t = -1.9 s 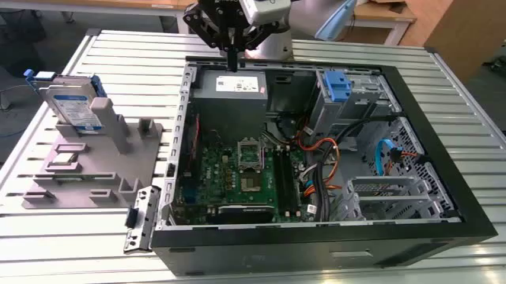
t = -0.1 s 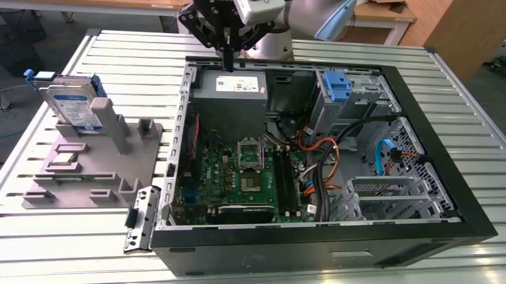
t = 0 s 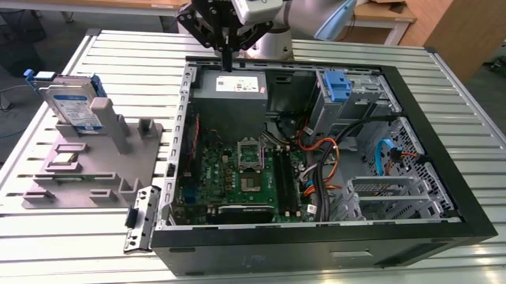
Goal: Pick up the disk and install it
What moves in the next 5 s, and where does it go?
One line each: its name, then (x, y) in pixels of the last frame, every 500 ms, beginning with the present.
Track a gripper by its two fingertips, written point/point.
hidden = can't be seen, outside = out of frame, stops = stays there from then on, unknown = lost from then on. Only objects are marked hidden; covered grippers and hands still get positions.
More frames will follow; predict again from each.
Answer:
gripper: (228, 69)/(228, 69) (220, 69)/(219, 69) (212, 69)/(211, 69) (203, 69)/(203, 69) (194, 68)/(194, 68) (184, 68)/(184, 68) (174, 68)/(173, 68) (162, 68)/(162, 68) (150, 68)/(150, 68) (138, 67)/(138, 67) (134, 67)/(134, 67)

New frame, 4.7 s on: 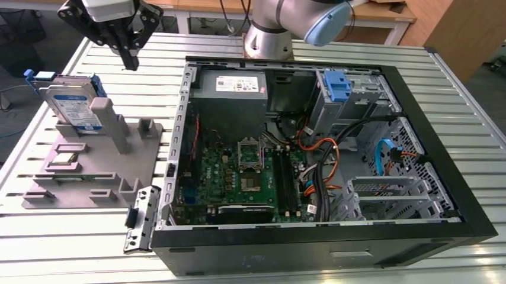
gripper: (135, 67)/(135, 67) (134, 67)/(134, 67) (132, 68)/(131, 68) (132, 68)/(131, 68) (130, 67)/(129, 67) (124, 65)/(124, 65) (118, 63)/(118, 63) (110, 62)/(110, 62) (104, 63)/(104, 63) (102, 63)/(102, 63) (94, 64)/(93, 64)

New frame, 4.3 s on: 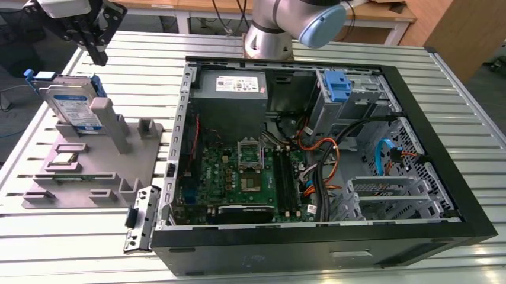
gripper: (103, 63)/(103, 63) (98, 63)/(97, 63) (87, 64)/(87, 64) (76, 65)/(76, 65) (70, 67)/(69, 67) (63, 70)/(63, 70) stops

